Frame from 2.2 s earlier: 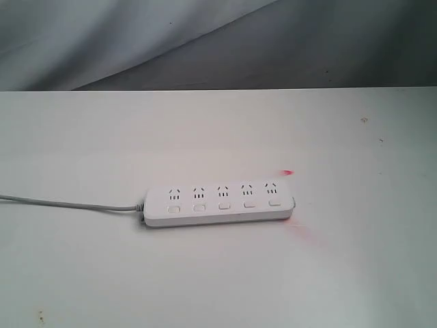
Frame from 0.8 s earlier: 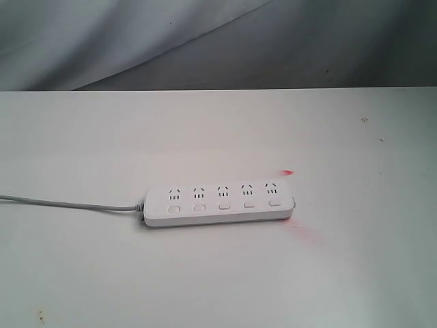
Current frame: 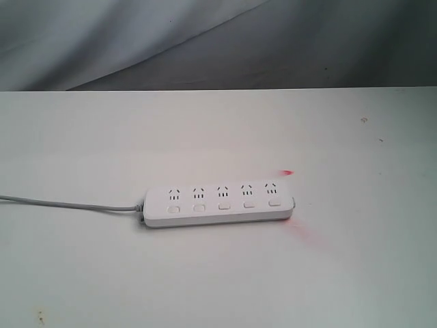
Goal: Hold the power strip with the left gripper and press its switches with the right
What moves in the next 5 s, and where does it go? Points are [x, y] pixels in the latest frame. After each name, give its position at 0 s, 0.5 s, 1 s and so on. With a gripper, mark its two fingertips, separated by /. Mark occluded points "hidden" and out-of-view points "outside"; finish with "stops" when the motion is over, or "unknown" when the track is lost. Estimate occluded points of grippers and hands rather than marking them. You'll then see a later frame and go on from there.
robot's left gripper: outside outside [68, 216]/[68, 216] [137, 169]/[137, 169] [173, 192]/[173, 192] [180, 215]/[180, 215] [184, 214]/[184, 214] stops
robot's right gripper: outside outside [394, 192]/[394, 192] [335, 178]/[335, 178] [290, 174]/[290, 174] [287, 176]/[287, 176] [278, 184]/[278, 184] [274, 202]/[274, 202] [275, 200]/[275, 200] [272, 205]/[272, 205] [272, 209]/[272, 209]

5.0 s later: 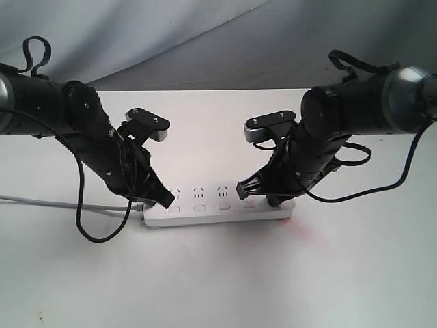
robot's right gripper: [272, 209]/[272, 209] [259, 196]/[259, 196] [245, 198]/[245, 198] [246, 203]/[246, 203] [247, 206]/[247, 206] [239, 185]/[239, 185] [227, 195]/[227, 195] [224, 200]/[224, 200] [223, 200]/[223, 200] [223, 205]/[223, 205] [223, 209]/[223, 209]

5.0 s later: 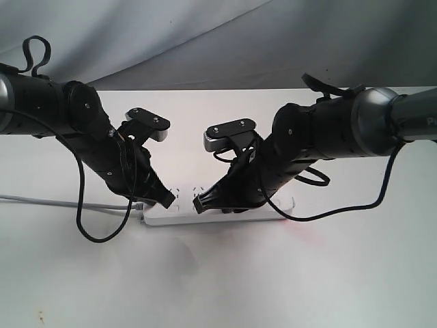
robot's left gripper: [185, 214]/[185, 214] [185, 214]/[185, 214] [185, 214]/[185, 214] [185, 214]/[185, 214] [185, 214]/[185, 214] [185, 214]/[185, 214] [185, 214]/[185, 214] [185, 214]/[185, 214] [185, 214]/[185, 214] [184, 216]/[184, 216] [178, 166]/[178, 166]
robot's right gripper: [223, 209]/[223, 209] [222, 207]/[222, 207] [220, 198]/[220, 198] [220, 198]/[220, 198] [218, 198]/[218, 198] [220, 201]/[220, 201] [220, 203]/[220, 203] [221, 205]/[221, 205] [220, 205]/[220, 205] [244, 142]/[244, 142] [334, 137]/[334, 137]

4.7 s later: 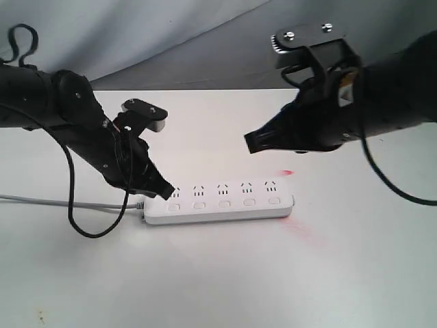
robot's left gripper: [186, 208]/[186, 208] [151, 155]/[151, 155] [63, 189]/[63, 189] outside [2, 243]/[2, 243] outside outside outside outside outside outside
robot's right gripper: [274, 133]/[274, 133] [388, 162]/[388, 162] outside outside outside outside stops

